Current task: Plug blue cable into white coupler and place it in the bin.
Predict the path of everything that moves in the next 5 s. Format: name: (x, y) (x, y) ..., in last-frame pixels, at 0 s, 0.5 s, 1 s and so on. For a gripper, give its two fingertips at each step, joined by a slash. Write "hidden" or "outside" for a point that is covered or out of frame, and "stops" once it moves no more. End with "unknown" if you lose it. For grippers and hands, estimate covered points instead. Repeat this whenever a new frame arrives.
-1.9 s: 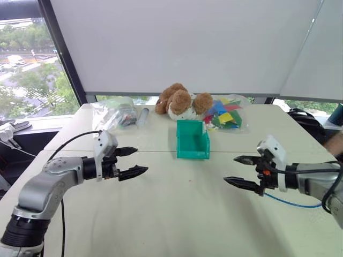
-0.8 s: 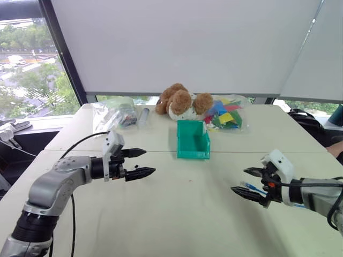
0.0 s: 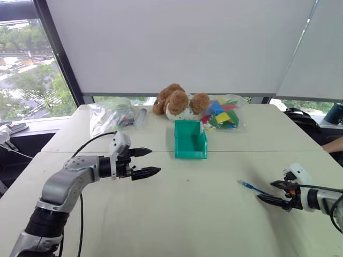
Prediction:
blue cable: (279, 199) (278, 203) (207, 199) (198, 201) (198, 201) (199, 194) (204, 163) (207, 160) (206, 161) (209, 149) (207, 144)
left gripper: (153, 151)/(161, 169) (150, 149)/(160, 167) (155, 149)/(164, 168) (165, 176)/(167, 199) (168, 189)/(169, 214) (170, 197)/(170, 200) (177, 170)/(177, 173) (180, 165)/(178, 170) (180, 166)/(179, 170) (169, 159)/(173, 177) (155, 159)/(162, 178)
right gripper: (270, 184)/(257, 195) (256, 190)/(256, 193) (188, 198)/(188, 201) (182, 193)/(185, 220) (200, 187)/(198, 213) (201, 184)/(196, 208) (201, 181)/(191, 193) (178, 167)/(176, 170) (176, 162)/(175, 164) (175, 160)/(175, 163) (174, 162)/(173, 165)

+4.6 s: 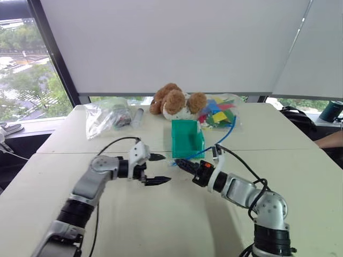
blue cable: (210, 146) (205, 143) (200, 141) (199, 139) (193, 145) (180, 161) (180, 166) (174, 167) (172, 163) (175, 163) (193, 103)
white coupler: hidden hidden (132, 170) (143, 173) (165, 184) (178, 192) (180, 193) (180, 193) (178, 194) (177, 196) (182, 141)
left gripper: (166, 157)/(171, 178) (151, 160)/(159, 178) (136, 163)/(147, 177) (147, 172)/(151, 177) (171, 183)/(173, 190) (182, 190)/(185, 200) (184, 191)/(188, 201) (184, 192)/(188, 201) (177, 188)/(179, 203) (167, 183)/(167, 206) (149, 161)/(157, 179)
right gripper: (175, 160)/(175, 162) (173, 163)/(172, 165) (171, 166)/(169, 169) (173, 166)/(171, 170) (177, 171)/(177, 175) (175, 183)/(175, 186) (177, 185)/(178, 189) (176, 186)/(177, 190) (175, 186)/(176, 190) (175, 186)/(175, 191) (185, 132)/(183, 135)

